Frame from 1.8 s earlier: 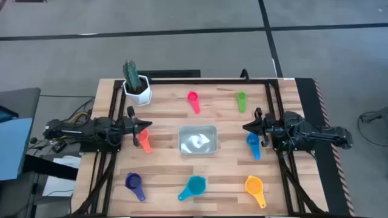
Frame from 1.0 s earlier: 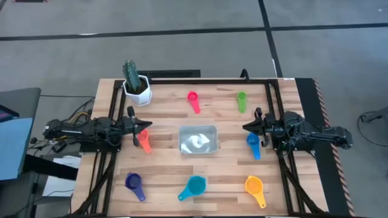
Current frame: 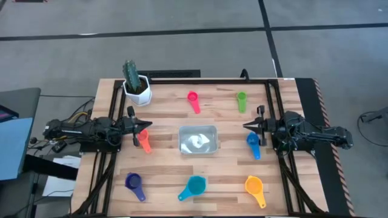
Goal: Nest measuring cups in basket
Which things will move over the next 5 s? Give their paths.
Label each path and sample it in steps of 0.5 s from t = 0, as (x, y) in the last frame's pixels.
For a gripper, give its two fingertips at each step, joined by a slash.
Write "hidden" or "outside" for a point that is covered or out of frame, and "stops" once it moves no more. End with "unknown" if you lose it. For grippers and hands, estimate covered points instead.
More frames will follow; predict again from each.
yellow measuring cup: (255, 190) (255, 190) (255, 190) (255, 190) (255, 190) (255, 190) (255, 190) (255, 190) (255, 191) (253, 195) (251, 200)
robot's left gripper: (152, 123)/(152, 123) (152, 121)/(152, 121) (153, 121)/(153, 121) (155, 113)/(156, 114) (165, 112)/(169, 116) (172, 127)/(175, 131) (156, 147)/(159, 152) (154, 151)/(157, 156) (157, 147)/(161, 151) (160, 144)/(164, 147) (165, 144)/(168, 147)
robot's right gripper: (243, 126)/(243, 124) (244, 125)/(243, 123) (245, 115)/(245, 113) (241, 110)/(242, 108) (247, 122)/(251, 120) (249, 156)/(252, 153) (232, 174)/(237, 172) (232, 182)/(241, 177) (255, 181)/(260, 173) (256, 181)/(258, 172) (255, 184)/(257, 176)

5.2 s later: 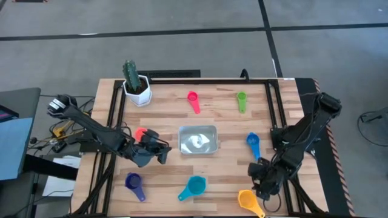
yellow measuring cup: (250, 202) (249, 202) (241, 200) (233, 197) (199, 190) stops
robot's left gripper: (169, 145)/(172, 148) (173, 155)/(177, 158) (173, 155)/(176, 158) (168, 158)/(171, 162) (163, 162)/(165, 167) (162, 156)/(163, 162) (161, 156)/(163, 162) (163, 163)/(164, 168) (174, 175)/(176, 180) (182, 181)/(184, 187) (183, 181)/(184, 187)
robot's right gripper: (253, 191)/(253, 181) (251, 195)/(249, 183) (247, 196)/(246, 184) (233, 187)/(233, 187) (206, 184)/(206, 184) (205, 183)/(206, 183) (204, 182)/(209, 182) (211, 199)/(218, 196) (203, 198)/(208, 196) (202, 202)/(206, 199) (199, 202)/(202, 199)

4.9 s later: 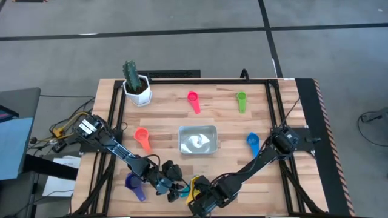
purple measuring cup: (135, 185) (135, 185) (135, 185) (135, 185) (135, 185) (135, 185) (135, 185) (135, 186) (135, 187) (145, 186) (157, 183)
robot's left gripper: (183, 181)/(184, 186) (183, 181)/(184, 187) (183, 183)/(184, 189) (183, 182)/(184, 188) (166, 169)/(168, 174) (135, 157)/(139, 161) (127, 171)/(131, 175) (126, 175)/(131, 179) (132, 176)/(132, 176) (146, 174)/(146, 174) (160, 169)/(160, 169)
robot's right gripper: (199, 201)/(202, 198) (196, 202)/(198, 200) (192, 197)/(194, 195) (192, 196)/(194, 194) (196, 191)/(200, 186) (200, 176)/(207, 168) (196, 181)/(202, 173) (195, 184)/(201, 176) (199, 186)/(204, 179) (216, 182)/(222, 178) (226, 193)/(230, 189)

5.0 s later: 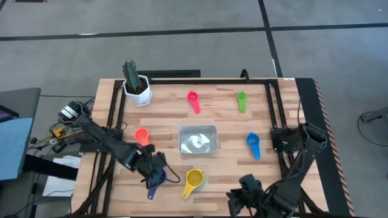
purple measuring cup: (157, 183) (166, 180) (175, 179) (184, 178) (193, 177) (192, 179) stops
robot's left gripper: (160, 169)/(160, 169) (169, 166)/(169, 166) (179, 163)/(179, 163) (191, 160)/(191, 160) (196, 165)/(196, 165) (196, 167)/(196, 167) (195, 168)/(195, 169) (193, 161)/(194, 166) (169, 140)/(172, 144) (159, 136)/(162, 139) (156, 134)/(158, 137)
robot's right gripper: (226, 193)/(230, 189) (228, 191)/(232, 188) (229, 180)/(231, 178) (240, 164)/(240, 164) (239, 165)/(239, 165) (235, 164)/(235, 163) (233, 164)/(234, 162) (232, 161)/(235, 158) (230, 161)/(232, 158) (235, 142)/(237, 140) (228, 139)/(230, 138)

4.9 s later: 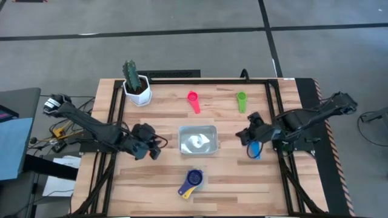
robot's left gripper: (159, 137)/(162, 141) (148, 129)/(150, 134) (145, 129)/(145, 134) stops
robot's right gripper: (235, 135)/(237, 134) (209, 153)/(209, 153) (200, 152)/(200, 152) (199, 147)/(199, 146) (197, 145)/(198, 145) (197, 125)/(197, 125) (217, 130)/(218, 130) (211, 114)/(214, 113) (222, 112)/(227, 111) (249, 133)/(253, 131) (252, 140)/(258, 137)

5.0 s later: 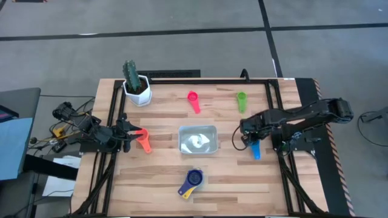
blue measuring cup: (253, 145) (253, 145) (244, 146) (233, 147) (218, 149) (207, 152) (204, 159) (206, 169) (203, 179) (196, 187) (193, 183)
robot's left gripper: (142, 129)/(143, 134) (142, 130)/(143, 134) (142, 130)/(143, 134) (142, 130)/(143, 134) (142, 130)/(143, 134) (142, 129)/(143, 134) (142, 129)/(143, 134) (142, 128)/(143, 133) (143, 125)/(144, 128) (143, 122)/(144, 125) (143, 122)/(145, 125)
robot's right gripper: (252, 140)/(258, 137) (253, 138)/(259, 135) (245, 142)/(246, 142) (237, 142)/(237, 142) (224, 145)/(224, 145) (211, 142)/(211, 142) (212, 154)/(212, 154) (212, 159)/(212, 159) (214, 171)/(214, 171) (203, 180)/(203, 180) (202, 180)/(202, 180)

